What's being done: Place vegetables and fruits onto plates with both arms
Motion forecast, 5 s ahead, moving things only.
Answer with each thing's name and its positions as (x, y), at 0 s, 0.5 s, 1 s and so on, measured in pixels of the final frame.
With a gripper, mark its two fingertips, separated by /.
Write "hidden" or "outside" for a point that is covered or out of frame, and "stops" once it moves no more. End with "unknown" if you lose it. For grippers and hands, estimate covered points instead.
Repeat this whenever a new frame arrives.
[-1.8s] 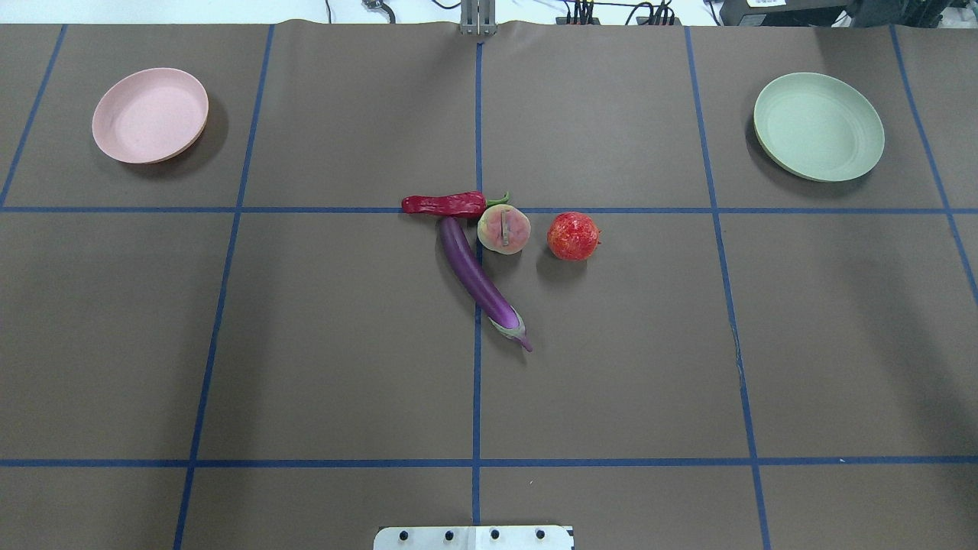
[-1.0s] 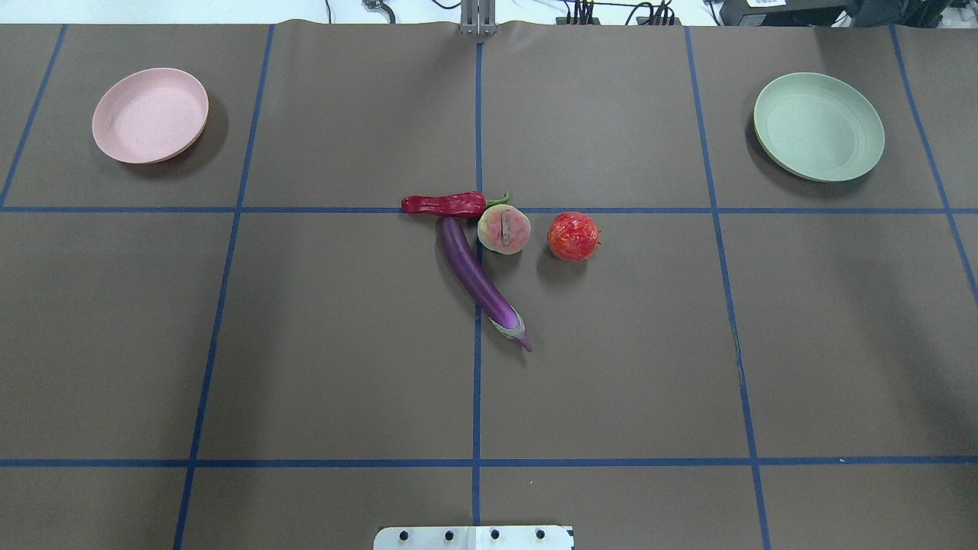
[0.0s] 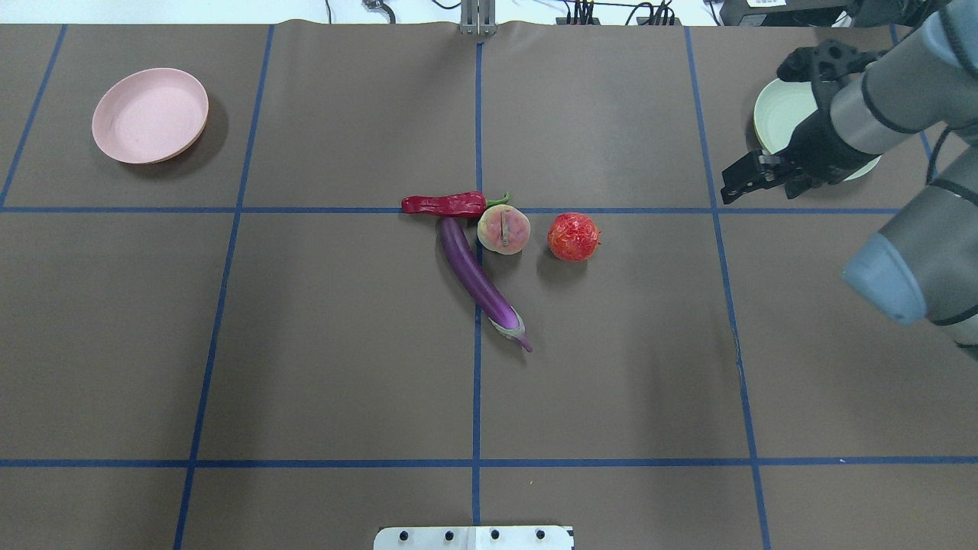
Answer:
red pomegranate: (573, 237) (573, 237) (573, 237) (573, 237) (573, 237) (572, 235) (633, 177) (728, 119) (787, 125) hidden hidden
robot's right gripper: (721, 197)/(779, 192) (586, 216)/(645, 214) (545, 209)/(602, 206) (542, 221)/(597, 216) (544, 231)/(597, 225) (546, 225)/(592, 220) (592, 156)/(640, 149) (706, 112)/(748, 101) (774, 130)/(811, 116) (764, 122)/(809, 109) (649, 124)/(699, 125)

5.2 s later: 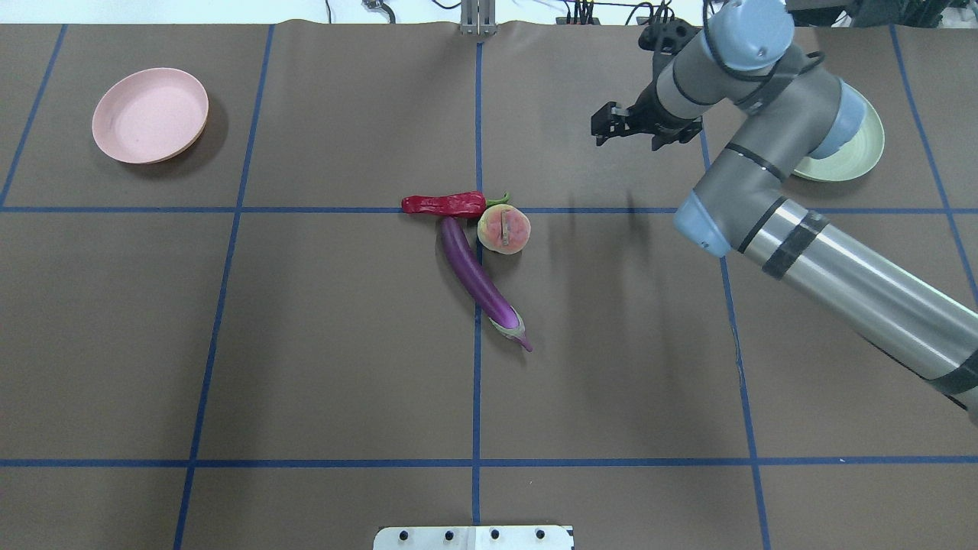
pink and yellow peach: (504, 229) (504, 229) (504, 229) (504, 227) (503, 225) (539, 208) (654, 158) (770, 109) (861, 83) (872, 111) (844, 122)
robot's right gripper: (595, 141)/(646, 145) (499, 177)/(554, 184) (475, 209)/(530, 216) (478, 220)/(533, 224) (478, 224)/(531, 228) (485, 206)/(532, 207) (572, 141)/(618, 136) (724, 91)/(766, 79) (862, 82)/(900, 67) (852, 113)/(888, 104) (826, 113)/(871, 103)

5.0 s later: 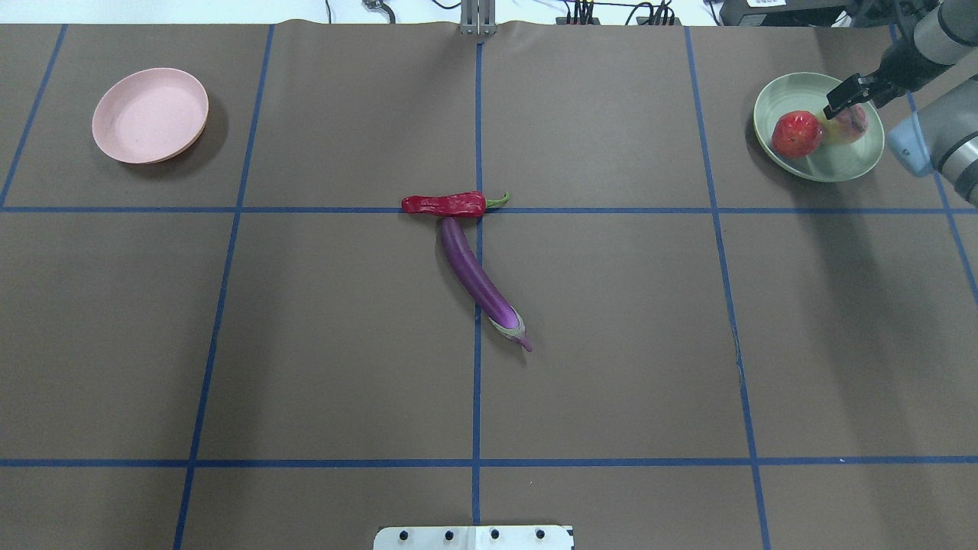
robot's left gripper: outside outside outside outside outside (135, 200)/(197, 198) (318, 249)/(377, 243) (414, 256)/(469, 245) (433, 256)/(487, 244) (434, 263)/(483, 251) (452, 260)/(475, 254)
robot's right gripper: (827, 112)/(872, 101) (902, 98)/(954, 87) outside outside stops

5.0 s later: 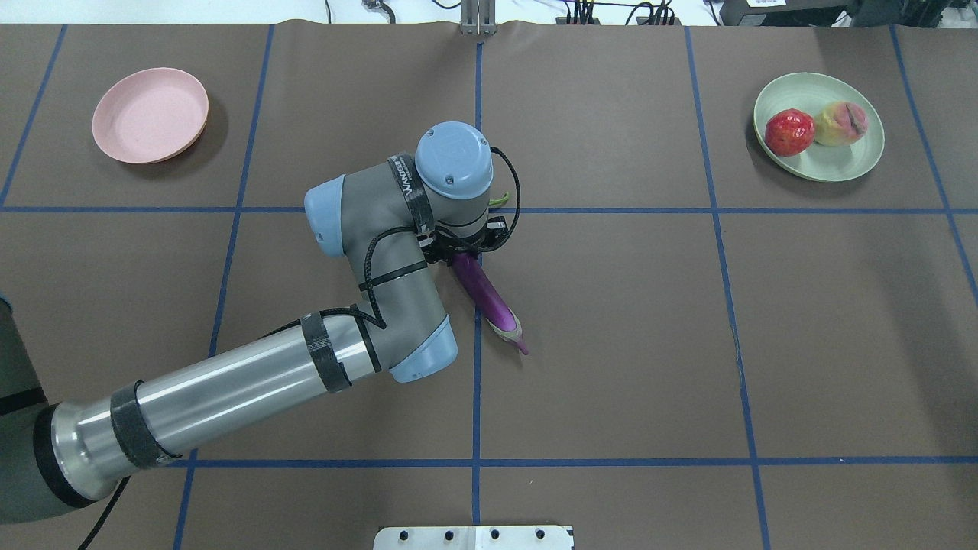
purple eggplant: (478, 283) (481, 267) (415, 208) (292, 151) (190, 110) (136, 104) (130, 106) stops
robot's left gripper: (453, 259)/(476, 254) (449, 229)/(473, 225) (378, 167)/(402, 167) (263, 105)/(285, 111) (171, 79)/(191, 89) (132, 74)/(158, 86) (145, 60)/(199, 78) (246, 101)/(300, 109) (357, 167)/(410, 153) (409, 212)/(449, 176) (441, 217)/(468, 173)

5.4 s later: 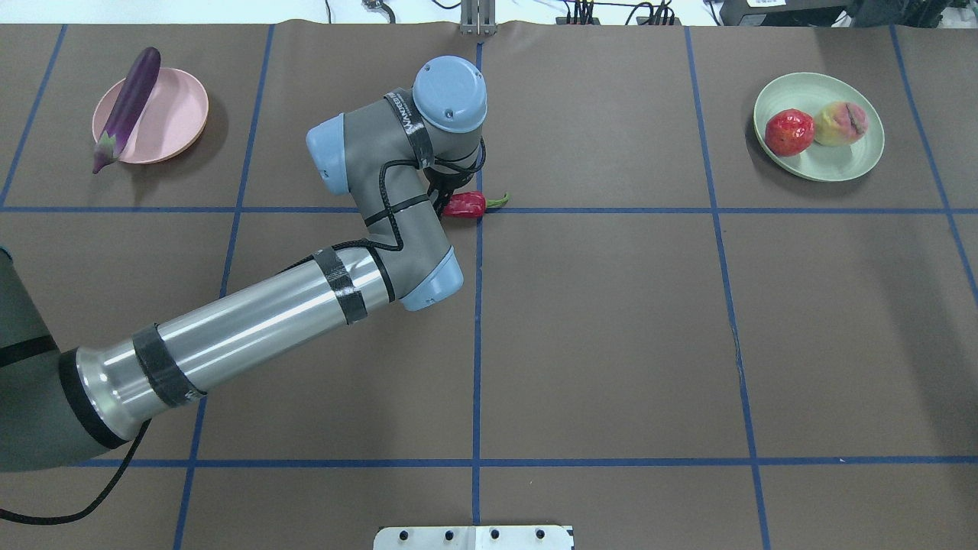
purple eggplant: (128, 107) (128, 107) (128, 107) (128, 107) (128, 107) (128, 107) (116, 108) (102, 109) stops
red chili pepper: (451, 205) (453, 204) (454, 193) (440, 168) (376, 158) (259, 153) (187, 135) (152, 114) (125, 101) (138, 113) (148, 122)
pink plate: (150, 115) (150, 115) (150, 115) (150, 115) (150, 115) (150, 115) (137, 114) (123, 113) stops
robot's left gripper: (438, 216)/(463, 172) (438, 221)/(462, 180) (448, 210)/(461, 191) (439, 173)/(451, 161) (375, 154)/(394, 152) (251, 150)/(267, 157) (170, 129)/(185, 138) (154, 101)/(169, 109) (118, 92)/(134, 98) (103, 80)/(154, 95) (7, 76)/(61, 83)

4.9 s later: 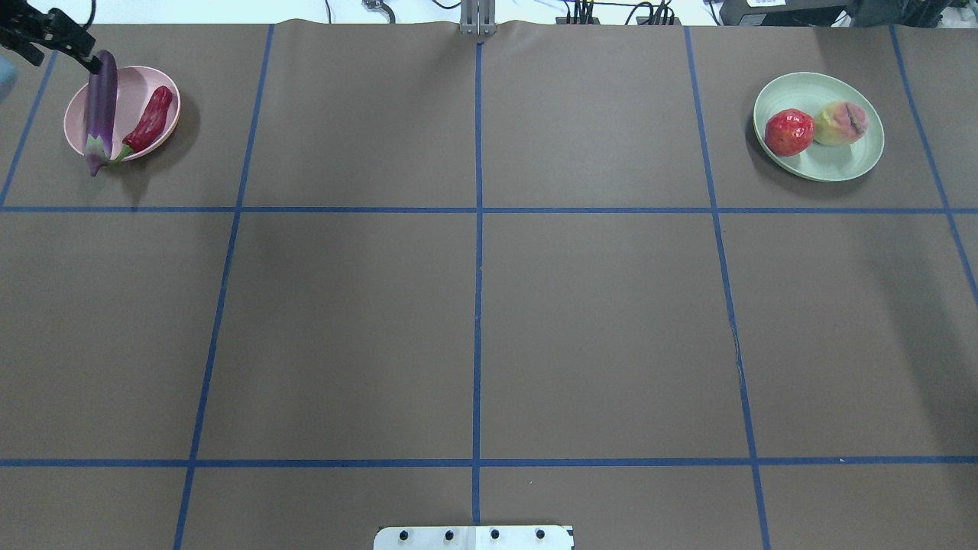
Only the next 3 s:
robot's left gripper: (46, 68)/(98, 76) outside outside outside outside outside outside

